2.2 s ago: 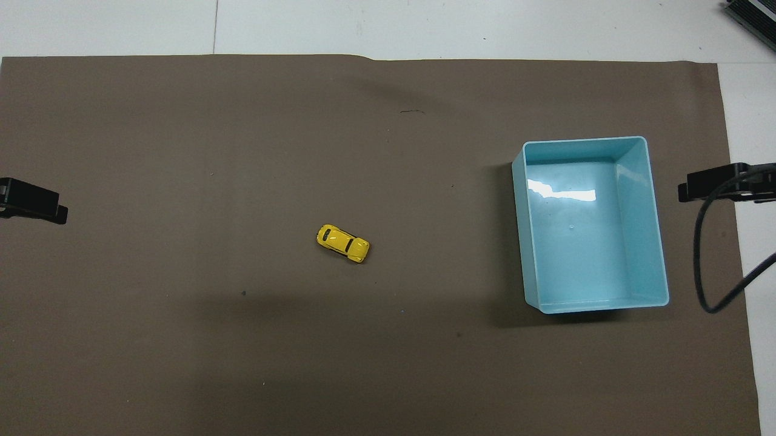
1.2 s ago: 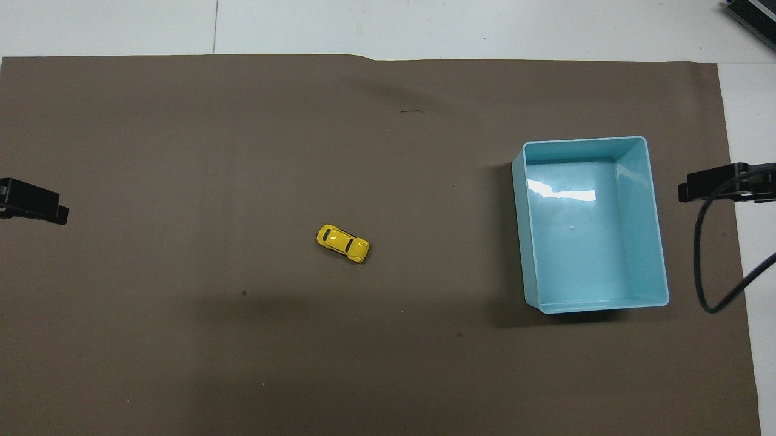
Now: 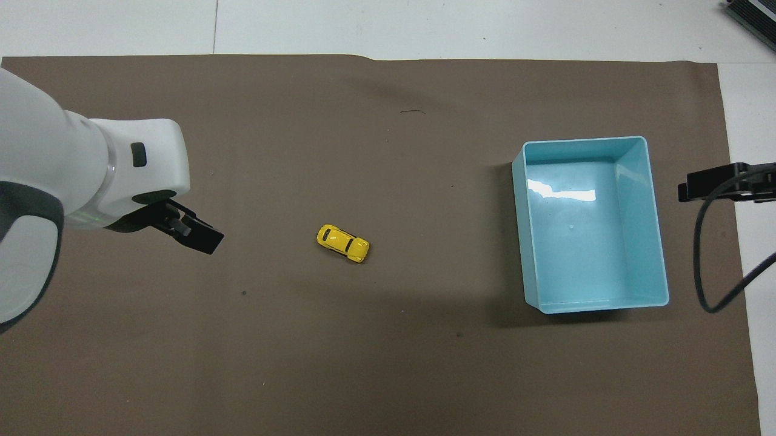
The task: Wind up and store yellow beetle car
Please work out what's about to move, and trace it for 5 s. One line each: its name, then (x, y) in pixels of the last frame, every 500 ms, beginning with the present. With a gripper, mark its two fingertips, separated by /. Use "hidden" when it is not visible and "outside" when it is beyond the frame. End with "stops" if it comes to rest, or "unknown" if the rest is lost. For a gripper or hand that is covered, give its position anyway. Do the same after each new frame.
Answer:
yellow beetle toy car: (343, 243) (343, 243) (343, 243) (343, 243) (343, 243) (343, 243) (342, 242) (333, 240) (311, 236) (287, 234) (299, 236)
robot's left gripper: (215, 236)/(163, 202) (228, 253)/(206, 198) (275, 253)/(268, 200) (301, 252)/(301, 204) (331, 256)/(333, 211) (343, 265)/(347, 225) (341, 253)/(343, 232) (332, 251)/(334, 230) (313, 247)/(313, 227) (285, 243)/(285, 222) (276, 247)/(280, 220)

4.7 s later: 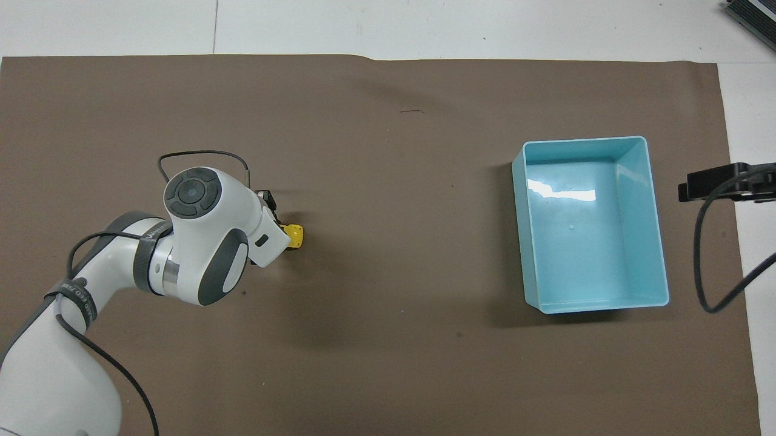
yellow beetle toy car: (278, 233) (317, 239) (442, 251) (480, 259) (489, 259) stops
robot's left gripper: (278, 242)/(278, 221) (258, 245)/(266, 204) (225, 221)/(223, 175) (206, 193)/(176, 154) (180, 152)/(127, 138) (119, 153)/(58, 156) (95, 185)/(29, 189) stops
robot's right gripper: (756, 193)/(685, 192) (756, 193)/(685, 192) (756, 193)/(685, 192) (756, 193)/(685, 192) (756, 193)/(685, 192) (758, 193)/(687, 192) (759, 193)/(688, 192) (736, 179)/(672, 207) (669, 162)/(629, 217) (586, 167)/(563, 226) (538, 188)/(522, 240)

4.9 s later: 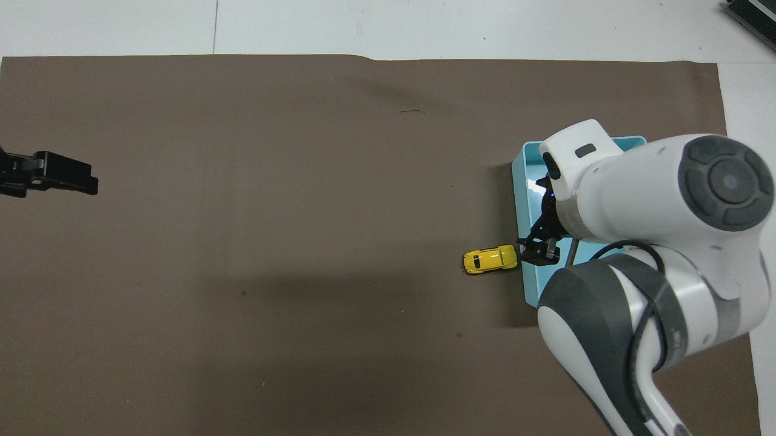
yellow beetle toy car: (490, 259) (490, 259) (490, 259) (490, 259) (490, 259) (490, 259) (490, 259) (488, 255) (480, 232) (505, 207) (556, 211)
robot's right gripper: (543, 185)/(526, 238) (531, 199)/(528, 250) (538, 206)/(540, 256) (514, 213)/(516, 259) (500, 223)/(503, 268) (491, 232)/(495, 275) (490, 243)/(493, 280) (488, 243)/(489, 263) (470, 210)/(470, 231) (490, 191)/(490, 215) (559, 195)/(562, 218)

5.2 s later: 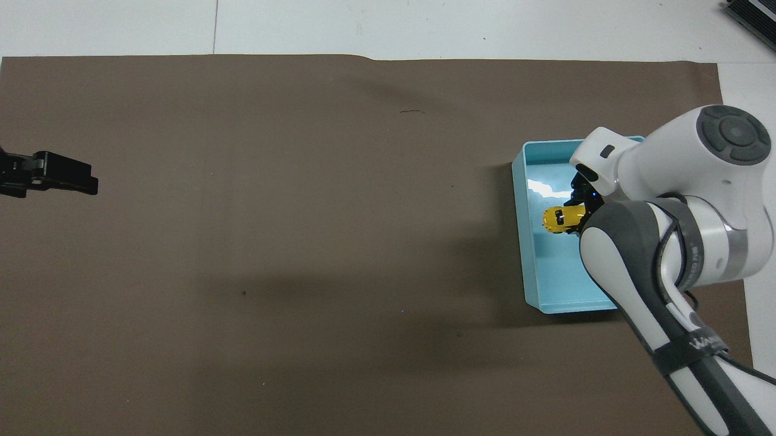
yellow beetle toy car: (574, 217) (586, 241) (581, 247) (577, 246) stops
robot's right gripper: (571, 205)/(574, 228) (583, 231)/(587, 253) (581, 234)/(584, 254) (576, 233)/(578, 253) (577, 221)/(582, 262) (591, 202)/(596, 246) (622, 184)/(614, 232) (663, 184)/(635, 229) (691, 185)/(641, 213) (716, 185)/(654, 196) (724, 185)/(659, 185)

